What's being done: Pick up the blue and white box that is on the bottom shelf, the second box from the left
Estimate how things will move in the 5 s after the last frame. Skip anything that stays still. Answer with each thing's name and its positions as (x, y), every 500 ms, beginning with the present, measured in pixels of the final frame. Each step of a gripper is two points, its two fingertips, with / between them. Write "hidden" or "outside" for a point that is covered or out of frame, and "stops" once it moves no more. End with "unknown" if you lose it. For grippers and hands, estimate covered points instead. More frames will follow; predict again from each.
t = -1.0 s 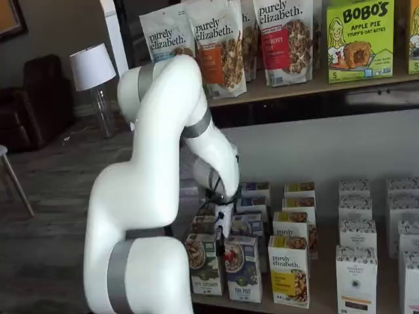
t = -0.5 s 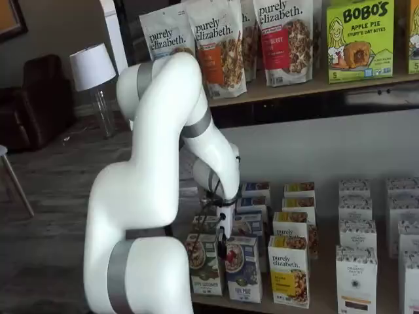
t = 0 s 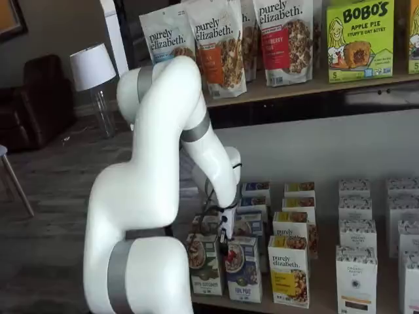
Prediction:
gripper: (224, 252)/(229, 230) (230, 251)/(234, 229) (234, 250)/(238, 229) (236, 253)/(240, 232) (236, 259)/(240, 239) (236, 261)/(240, 241) (237, 260)/(240, 243) (237, 260)/(240, 244) (237, 258)/(240, 247) (236, 258)/(238, 247) (233, 258)/(235, 247)

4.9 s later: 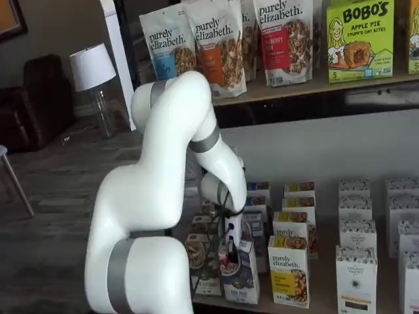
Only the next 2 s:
blue and white Flax Plus box: (239, 271) (234, 272) (228, 270) (222, 265) (219, 261)
gripper: (234, 258)/(236, 247) (228, 258)/(231, 246) (222, 256)/(226, 245) (213, 248)/(217, 237) (205, 240)/(209, 229)

